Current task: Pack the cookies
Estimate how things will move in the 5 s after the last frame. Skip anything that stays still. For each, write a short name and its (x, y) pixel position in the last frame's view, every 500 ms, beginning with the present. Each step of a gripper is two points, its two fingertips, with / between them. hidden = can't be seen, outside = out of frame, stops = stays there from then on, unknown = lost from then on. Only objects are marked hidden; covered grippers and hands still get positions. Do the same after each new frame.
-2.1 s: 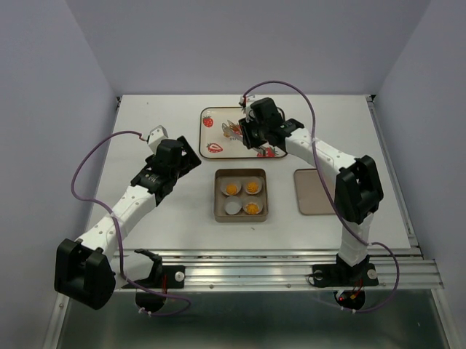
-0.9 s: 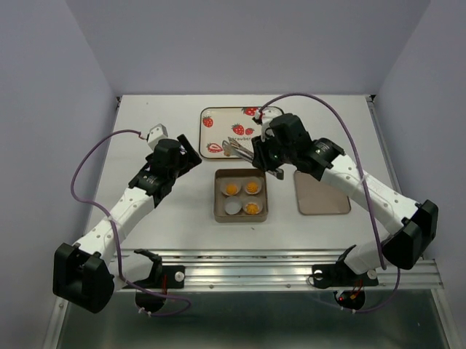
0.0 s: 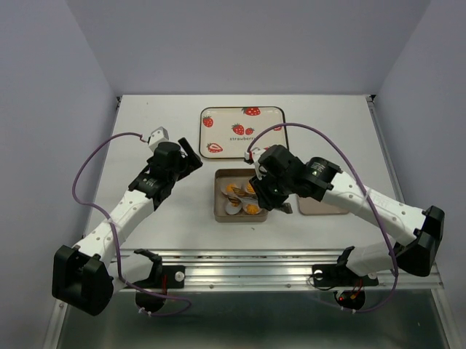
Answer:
metal tongs: (258, 201) (256, 203) (254, 206) (253, 205) (253, 205) (265, 177) (307, 131) (312, 127) stops
orange cookie: (234, 197) (233, 200) (233, 205) stops
robot's right gripper: (259, 206)/(264, 201) (257, 208)/(261, 203) (255, 210)/(260, 205) (254, 211)/(261, 203) (254, 210)/(261, 202) (258, 183)/(267, 177) (305, 132)/(314, 132) (310, 132)/(317, 132) (303, 133)/(321, 132) (298, 143)/(322, 142) (285, 201)/(308, 196)

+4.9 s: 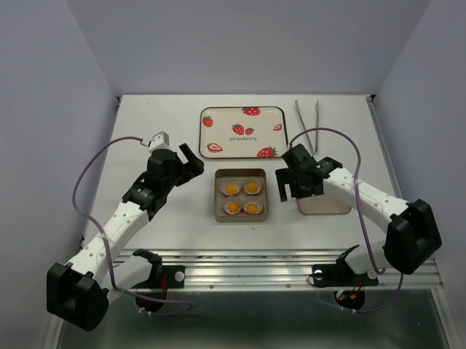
square brown tin lid: (322, 191) (322, 191) (322, 191) (322, 191) (322, 191) (316, 188) (283, 157) (257, 160) (252, 169) (257, 177) (266, 186)
robot's left gripper: (182, 172)/(202, 162) (182, 177)/(202, 167) (179, 177)/(200, 167) (176, 178)/(197, 167) (174, 179)/(194, 167) stops
robot's right gripper: (285, 198)/(309, 194) (291, 207)/(305, 204) (294, 210)/(303, 208) (295, 211)/(302, 210) (296, 212)/(301, 211) (296, 209)/(296, 209) (271, 181)/(271, 181) (249, 187)/(249, 187) (252, 190)/(252, 190) (256, 198)/(256, 198) (265, 205)/(265, 205)

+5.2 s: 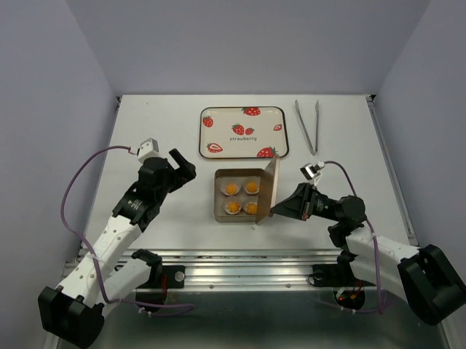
square brown tin lid: (268, 189) (262, 191) (267, 196) (259, 206) (268, 231) (277, 248) (275, 249) (273, 251) (276, 248) (276, 234) (266, 210)
robot's left gripper: (173, 177)/(193, 166) (173, 178)/(194, 166) (172, 178)/(193, 167) (172, 178)/(193, 167) (172, 179)/(193, 168) (186, 188)/(206, 178) (224, 245)/(244, 241) (250, 260)/(268, 257) (256, 259)/(267, 258) (252, 247)/(263, 249) (242, 218)/(253, 218)
robot's right gripper: (270, 208)/(270, 208) (274, 206)/(274, 206) (280, 207)/(279, 207) (282, 207)/(282, 207) (284, 211)/(282, 211) (284, 200)/(296, 204) (286, 223)/(304, 233) (281, 238)/(299, 247) (283, 249)/(300, 257) (280, 233)/(295, 238) (270, 200)/(285, 205)

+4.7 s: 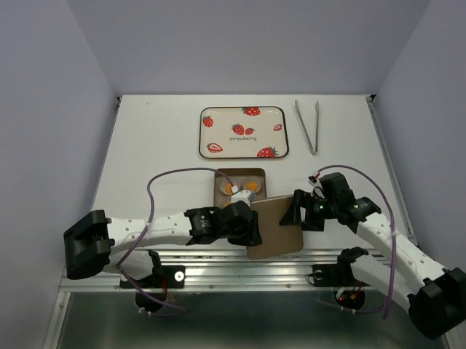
square brown tin lid: (275, 227) (260, 198) (251, 185) (245, 185) (238, 185) (236, 186) (235, 186) stops
robot's left gripper: (250, 238)/(261, 240) (237, 208)/(248, 207) (227, 196)/(238, 195) (220, 196)/(232, 194) (212, 186)/(225, 184) (204, 188)/(223, 185) (199, 189)/(221, 185) (201, 188)/(221, 182) (201, 187)/(221, 181) (201, 186)/(221, 180) (205, 188)/(223, 182)
robot's right gripper: (279, 223)/(294, 229) (264, 191)/(279, 195) (255, 184)/(269, 189) (251, 190)/(266, 195) (246, 196)/(262, 201) (244, 199)/(259, 204) (247, 198)/(264, 203) (245, 181)/(263, 183) (245, 179)/(264, 180) (246, 179)/(264, 179) (243, 182)/(260, 181)

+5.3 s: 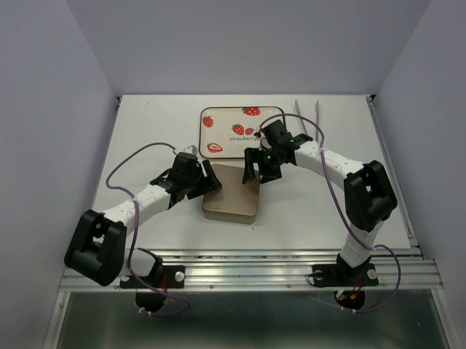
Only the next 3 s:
robot's left gripper: (205, 191)/(221, 185) (204, 196)/(218, 189) (205, 197)/(218, 191) (197, 183)/(214, 175) (212, 194)/(219, 191) (208, 193)/(223, 187) (166, 167)/(187, 153)
robot's right gripper: (242, 183)/(258, 183) (241, 186)/(257, 186) (243, 187)/(259, 187) (250, 176)/(259, 176) (248, 184)/(250, 184) (245, 178)/(249, 178) (279, 152)/(304, 155)

